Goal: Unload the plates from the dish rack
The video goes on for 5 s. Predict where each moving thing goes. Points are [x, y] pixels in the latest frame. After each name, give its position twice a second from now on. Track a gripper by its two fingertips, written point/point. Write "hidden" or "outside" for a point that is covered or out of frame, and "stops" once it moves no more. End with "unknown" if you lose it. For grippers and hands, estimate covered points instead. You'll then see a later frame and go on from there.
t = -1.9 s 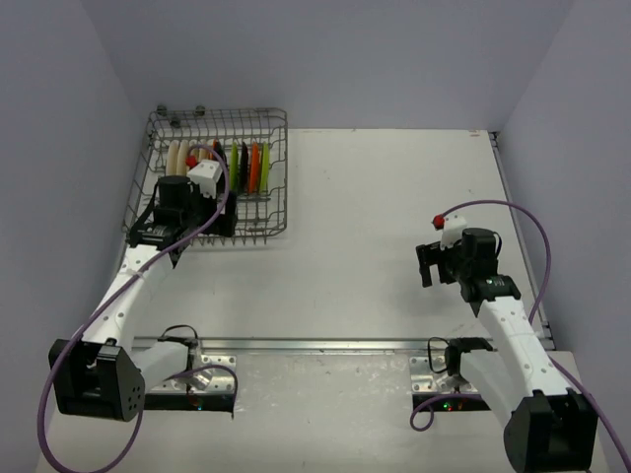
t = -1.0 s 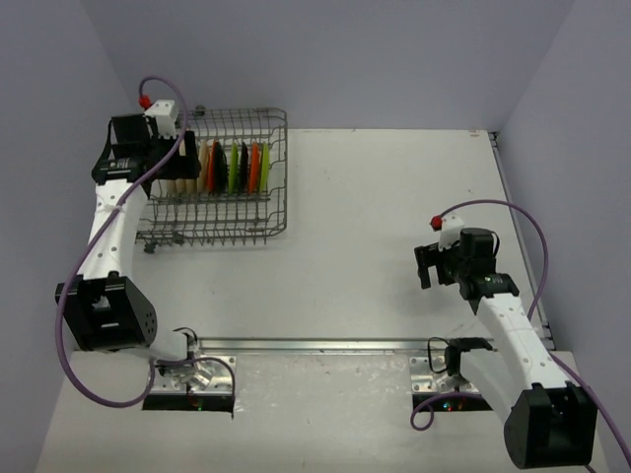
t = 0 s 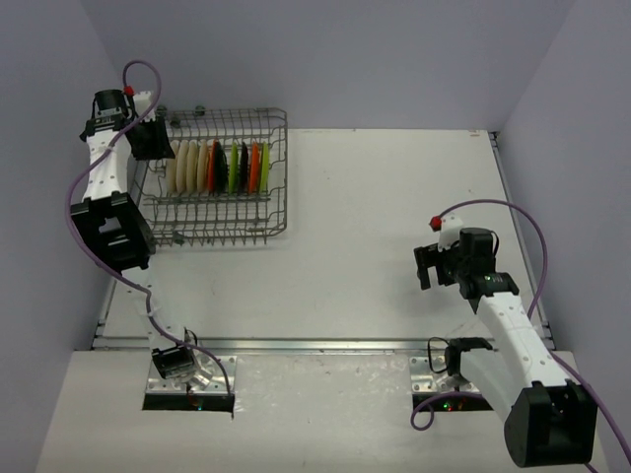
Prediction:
cream plate with black patch: [172, 166] [172, 166] [172, 168] [178, 147] [271, 156] [310, 217] [323, 218] [333, 207] [421, 162] [428, 172] [428, 176]
robot's left gripper: [163, 156]/[172, 156] [170, 164]/[173, 164] [175, 164]/[175, 164] [175, 138]/[175, 138] [269, 165]/[269, 165] [299, 235]/[299, 235] [311, 238]/[311, 238] [314, 216]/[304, 247] [216, 128]/[249, 149] [177, 161]/[207, 162] [185, 166]/[200, 166]
robot's right gripper: [418, 272]/[449, 262] [419, 215]/[453, 203] [399, 218]/[427, 211] [392, 219]/[418, 213] [388, 198]/[409, 198] [353, 213]/[368, 213] [347, 218]/[356, 218] [367, 199]/[367, 199] [447, 171]/[447, 171] [447, 185]/[447, 185] [445, 183]/[452, 192]

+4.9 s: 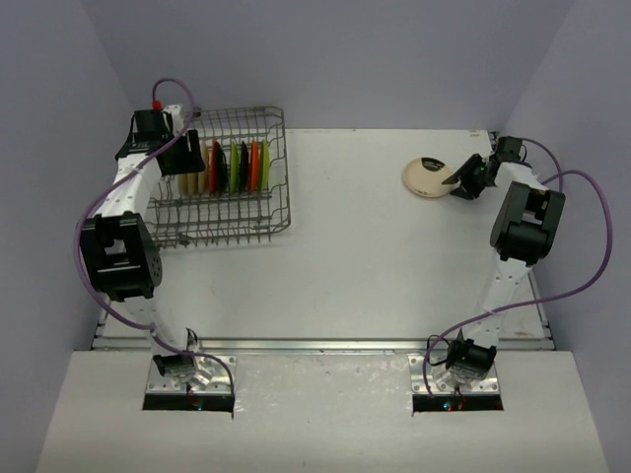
cream plate with black patch: [182, 169] [182, 169] [182, 169] [182, 168] [180, 168] hidden hidden [290, 201] [301, 214] [351, 191] [428, 158]
robot's left gripper: [183, 168]/[202, 167] [182, 164]/[195, 163] [170, 151]/[180, 150] [181, 165]/[187, 166] [185, 166]/[185, 166] [172, 140]/[173, 140] [256, 166]/[256, 167] [288, 231]/[287, 231] [294, 223]/[293, 224] [293, 207]/[287, 229] [202, 122]/[234, 144]
robot's right gripper: [445, 183]/[451, 191] [445, 178]/[458, 191] [430, 168]/[452, 183] [418, 169]/[443, 180] [414, 172]/[438, 183] [408, 175]/[430, 187] [402, 155]/[421, 166] [342, 194]/[358, 196] [322, 220]/[332, 219] [354, 200]/[354, 200] [443, 175]/[443, 175]

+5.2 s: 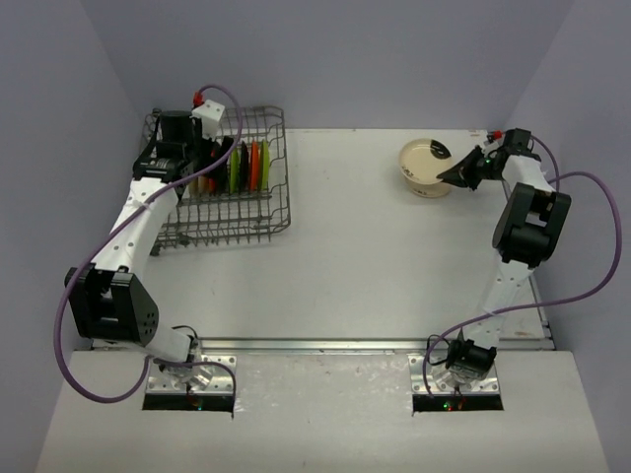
cream plate with black patch: [426, 162] [426, 164] [427, 176] [427, 176] [427, 176] [427, 176] [427, 176] [427, 176] [427, 176] [427, 176] hidden
beige plate with small motifs: [192, 168] [192, 168] [192, 168] [192, 168] [192, 168] [192, 168] [191, 164] [182, 138] hidden [283, 166] [313, 213]
robot's left gripper: [185, 149]/[218, 164] [177, 166]/[212, 175] [173, 168]/[209, 175] [182, 161]/[197, 163] [178, 158]/[191, 158] [187, 163]/[197, 163] [193, 165]/[196, 165] [185, 133]/[185, 133] [225, 133]/[225, 133] [290, 223]/[290, 223] [304, 231]/[304, 232]
robot's right gripper: [439, 177]/[439, 177] [438, 179]/[438, 179] [436, 170]/[446, 186] [447, 146]/[470, 161] [415, 177]/[441, 182] [414, 181]/[440, 187] [412, 185]/[438, 191] [411, 187]/[437, 193] [404, 183]/[426, 191] [364, 196]/[381, 201] [334, 218]/[345, 220]

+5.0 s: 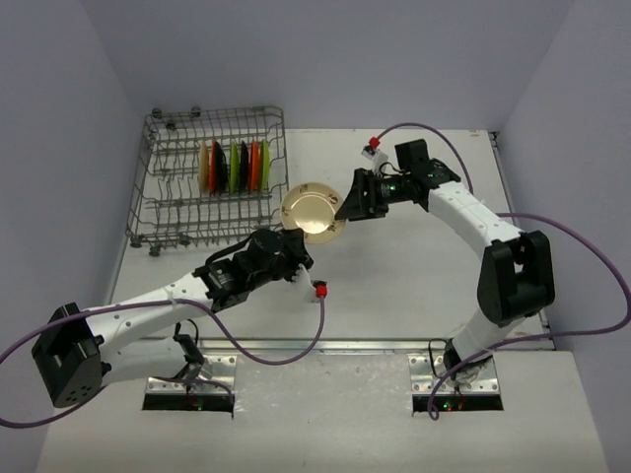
beige plate with small motifs: [313, 213] [317, 212] [409, 177] [431, 167] [429, 171] [427, 176] stops
beige plate with small motifs: [202, 168] [202, 168] [202, 168] [202, 168] [202, 168] [202, 168] [202, 168] [202, 167] [200, 166] [201, 161] [198, 135]
robot's left gripper: [303, 231]/[303, 231] [308, 216]/[296, 238] [258, 139]/[275, 174] [245, 175]/[267, 206] [224, 174]/[253, 199] [164, 162]/[196, 163] [177, 162]/[194, 162] [185, 163]/[201, 164] [191, 163]/[199, 163] [202, 160]/[203, 160] [197, 125]/[197, 125]
robot's right gripper: [335, 217]/[347, 219] [340, 217]/[340, 217] [437, 183]/[437, 183] [443, 181]/[443, 181] [441, 171]/[454, 189] [448, 172]/[472, 188] [414, 183]/[440, 191] [412, 183]/[439, 191] [410, 184]/[436, 192] [408, 184]/[434, 192] [405, 184]/[430, 192]

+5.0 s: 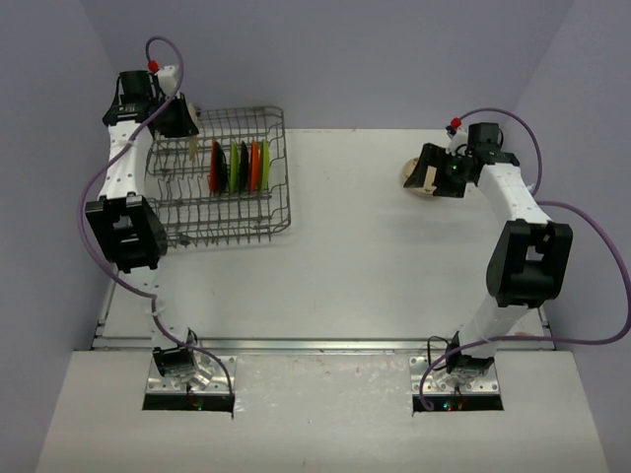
beige plate with small motifs: [192, 132] [282, 170] [304, 205] [312, 224] [409, 178] [432, 163] [428, 174] stops
robot's left gripper: [197, 130]/[197, 130] [280, 183]/[280, 183] [295, 246]/[295, 246] [300, 242]/[299, 244] [285, 151]/[296, 187] [234, 135]/[269, 151] [218, 157]/[252, 164] [199, 150]/[227, 151] [199, 163]/[206, 163] [202, 168]/[209, 168] [204, 164]/[211, 164]
robot's right gripper: [405, 184]/[431, 192] [390, 170]/[408, 181] [336, 218]/[353, 219] [334, 231]/[334, 231] [419, 193]/[419, 193] [447, 173]/[447, 173] [441, 172]/[453, 187] [438, 160]/[465, 173] [423, 184]/[452, 190] stops

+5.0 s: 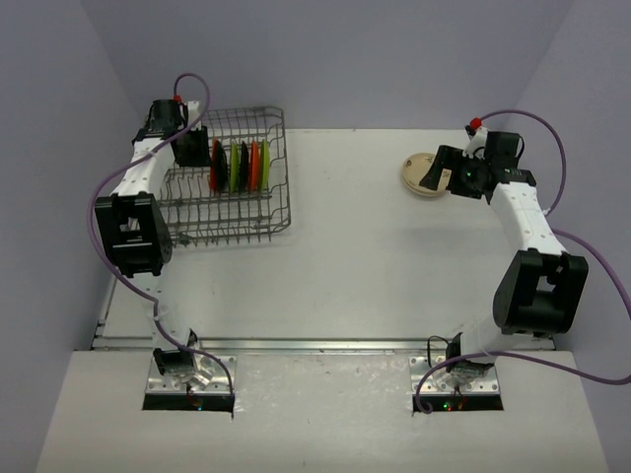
orange plate: [212, 168] [212, 168] [212, 168] [212, 168] [212, 166] [214, 157] [217, 135] [300, 216] [314, 219] [362, 204] [409, 208]
robot's left gripper: [204, 164]/[211, 164] [206, 167]/[213, 167] [206, 171]/[213, 171] [208, 169]/[215, 169] [212, 160]/[215, 160] [218, 152]/[218, 152] [229, 127]/[229, 127] [303, 234]/[303, 234] [311, 240]/[311, 240] [298, 196]/[303, 229] [215, 136]/[249, 154]
robot's right gripper: [422, 182]/[450, 188] [422, 182]/[450, 188] [421, 182]/[448, 189] [419, 184]/[447, 191] [419, 184]/[445, 191] [414, 184]/[439, 192] [409, 179]/[431, 188] [362, 195]/[377, 202] [335, 223]/[341, 226] [363, 207]/[363, 207] [430, 220]/[430, 220]

